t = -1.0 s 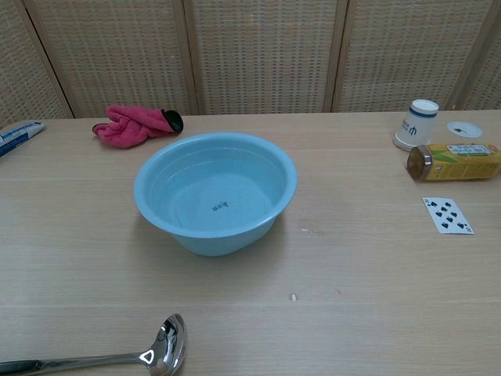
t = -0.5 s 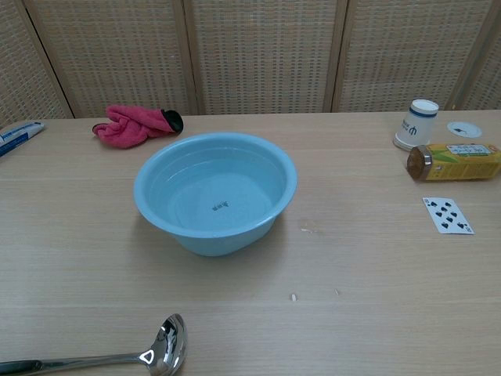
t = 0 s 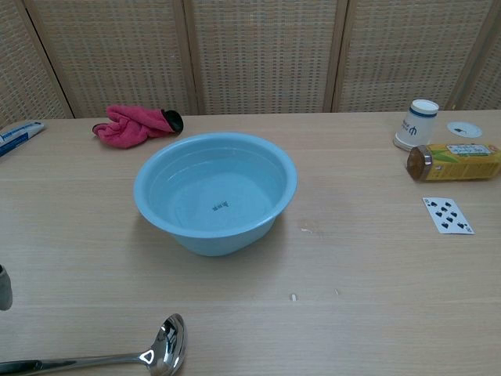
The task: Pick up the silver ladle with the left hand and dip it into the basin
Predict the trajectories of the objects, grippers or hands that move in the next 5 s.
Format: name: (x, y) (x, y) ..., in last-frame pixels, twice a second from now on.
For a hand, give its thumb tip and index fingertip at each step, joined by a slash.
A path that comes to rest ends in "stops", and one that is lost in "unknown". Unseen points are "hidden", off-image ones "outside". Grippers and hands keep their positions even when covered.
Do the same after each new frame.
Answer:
silver ladle: (98, 360) (98, 360) (98, 360) (98, 354) (98, 351) (97, 350) (89, 348) (88, 324) (80, 201) (114, 132) (177, 151)
five-fingered robot hand: (0, 345)/(5, 307) (0, 371)/(26, 336) (18, 374)/(41, 347) (35, 365)/(55, 343) (48, 358)/(64, 337) (52, 355)/(66, 337) (46, 341)/(60, 328) (33, 312)/(46, 298) (23, 187)/(36, 177) (67, 119)/(78, 114) (135, 133)/(143, 128)

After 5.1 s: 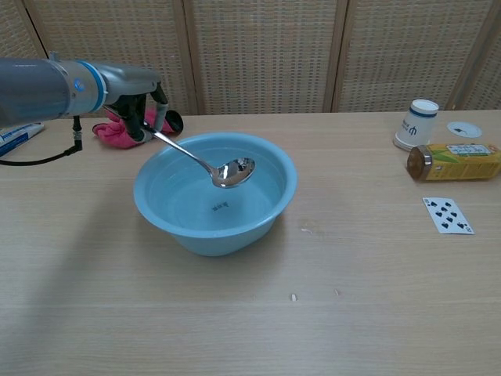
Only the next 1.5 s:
silver ladle: (190, 155) (216, 179) (221, 178) (220, 163)
five-fingered robot hand: (149, 136)/(157, 131) (177, 156)/(187, 151) (184, 154)/(193, 149) (181, 138)/(190, 132)

